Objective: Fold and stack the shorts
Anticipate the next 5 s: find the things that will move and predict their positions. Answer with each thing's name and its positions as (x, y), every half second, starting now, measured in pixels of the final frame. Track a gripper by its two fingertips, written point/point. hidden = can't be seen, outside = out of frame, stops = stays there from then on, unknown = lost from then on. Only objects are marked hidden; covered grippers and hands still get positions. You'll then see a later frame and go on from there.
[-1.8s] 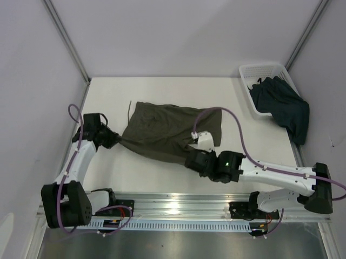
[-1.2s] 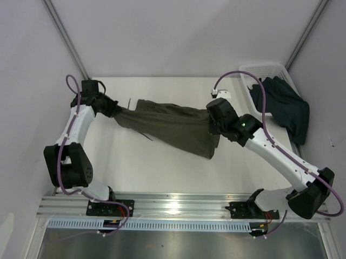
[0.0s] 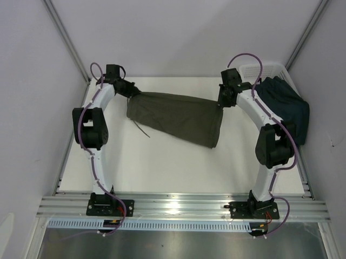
olive green shorts: (177, 117) (182, 116) (182, 116) (182, 116) (182, 116) (182, 117) (184, 122) (192, 130) (196, 133) stops
robot's left gripper: (140, 92)/(140, 92) (138, 96)/(143, 81) (131, 100)/(140, 87) (132, 124)/(143, 113) (140, 108)/(146, 99) (146, 108)/(152, 99) (146, 118)/(153, 109) (138, 130)/(148, 121) (136, 152)/(147, 144) (141, 154)/(152, 147) (153, 154)/(164, 148)
robot's right gripper: (222, 106)/(222, 106) (224, 101)/(230, 102) (219, 102)/(228, 105) (177, 111)/(178, 111) (163, 109)/(163, 109) (165, 116)/(165, 116) (170, 121)/(170, 121) (184, 140)/(184, 140) (173, 147)/(180, 145) (171, 154)/(171, 154) (170, 152)/(170, 152)

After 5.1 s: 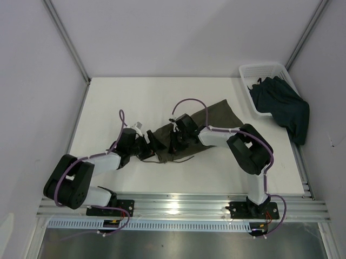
olive green shorts: (197, 132) (197, 131) (198, 131) (198, 131) (199, 130) (198, 129) (193, 131) (185, 135) stops
robot's left gripper: (155, 154)/(166, 147) (160, 153)/(170, 145) (163, 150)/(171, 142) (162, 147)/(167, 143) (165, 143)/(165, 143) (160, 132)/(160, 132) (154, 130)/(154, 130) (147, 125)/(147, 125) (145, 123)/(145, 123) (145, 124)/(145, 124) (153, 120)/(153, 120)
robot's right gripper: (170, 152)/(170, 152) (171, 150)/(171, 150) (170, 151)/(170, 151) (169, 150)/(169, 150) (171, 149)/(171, 149) (184, 141)/(184, 141) (185, 145)/(185, 145) (166, 147)/(166, 147) (172, 130)/(172, 130) (168, 127)/(168, 127) (164, 127)/(164, 127)

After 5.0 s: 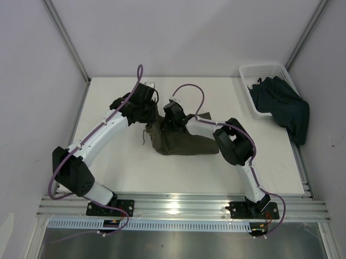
olive green shorts: (182, 135) (184, 135) (185, 135) (187, 135) (189, 135) (190, 137) (192, 138) (194, 139) (179, 143) stops
robot's left gripper: (153, 120)/(153, 120) (154, 121)/(154, 121) (157, 120)/(157, 120) (159, 120)/(159, 120) (170, 122)/(170, 122) (184, 126)/(184, 126) (187, 127)/(187, 127) (185, 126)/(185, 126) (158, 120)/(158, 120) (160, 119)/(160, 119) (161, 120)/(161, 120)
robot's right gripper: (164, 127)/(164, 127) (184, 113)/(184, 113) (215, 130)/(219, 132) (212, 137)/(218, 139) (210, 141)/(211, 141) (210, 142)/(210, 142) (214, 143)/(214, 143) (214, 144)/(214, 144) (200, 153)/(201, 153) (200, 142)/(200, 142) (173, 127)/(173, 127)

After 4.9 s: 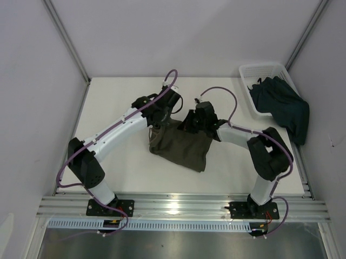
olive green shorts: (180, 144) (181, 144) (181, 143) (186, 141) (190, 142) (192, 143) (196, 144) (203, 145) (198, 144) (184, 142) (169, 144)
robot's left gripper: (161, 120)/(161, 120) (162, 120)/(162, 120) (166, 124)/(166, 124) (174, 123)/(174, 123) (178, 122)/(178, 122) (188, 132)/(188, 132) (199, 136)/(199, 136) (206, 138)/(207, 138) (205, 144)/(205, 145) (182, 140)/(182, 140) (169, 142)/(169, 142)
robot's right gripper: (178, 128)/(178, 128) (167, 120)/(167, 120) (163, 120)/(163, 120) (180, 107)/(181, 108) (206, 130)/(206, 130) (209, 144)/(209, 144) (209, 143)/(209, 143) (221, 146)/(221, 146) (222, 149)/(222, 149) (196, 150)/(196, 150) (195, 152)/(195, 152)

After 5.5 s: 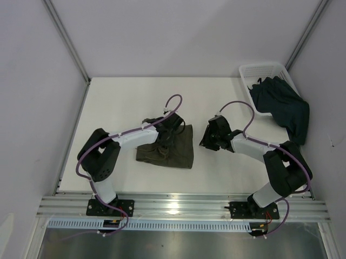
olive green shorts: (165, 145) (163, 146) (162, 146) (164, 144) (165, 145) (166, 145) (169, 145) (170, 145) (171, 146) (172, 146) (174, 147)
robot's left gripper: (166, 143)/(166, 143) (163, 142)/(164, 142) (160, 133)/(161, 133) (168, 128)/(168, 128) (171, 141)/(172, 141) (174, 142)/(174, 142) (174, 139)/(174, 139) (170, 139)/(188, 142) (154, 126)/(171, 124) (152, 129)/(169, 128) (161, 134)/(176, 133)
robot's right gripper: (200, 144)/(205, 146) (186, 144)/(193, 147) (183, 147)/(183, 147) (182, 147)/(182, 147) (183, 146)/(183, 146) (184, 146)/(184, 146) (187, 144)/(190, 145) (197, 144)/(204, 147) (194, 142)/(198, 144) (171, 143)/(172, 144) (180, 154)/(180, 154)

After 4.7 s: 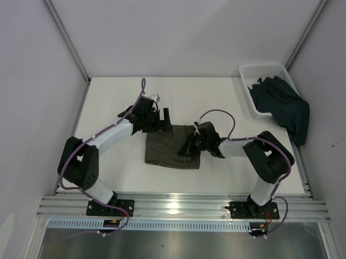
olive green shorts: (173, 147) (177, 144) (179, 140) (175, 142) (175, 142) (175, 141) (175, 145) (176, 150) (174, 154) (162, 156) (136, 162)
robot's left gripper: (156, 130)/(172, 129) (164, 131)/(179, 129) (158, 144)/(172, 140) (143, 146)/(159, 142) (143, 134)/(160, 133) (150, 137)/(166, 137) (159, 137)/(166, 137) (160, 145)/(162, 145) (143, 152)/(158, 150) (136, 148)/(152, 145) (116, 148)/(133, 143)
robot's right gripper: (178, 153)/(178, 153) (182, 151)/(182, 151) (189, 138)/(189, 138) (185, 131)/(195, 133) (185, 154)/(198, 158) (192, 153)/(192, 153) (193, 154)/(194, 154) (196, 160)/(196, 160) (194, 158)/(206, 159) (183, 159)/(188, 159) (136, 164)/(139, 163)

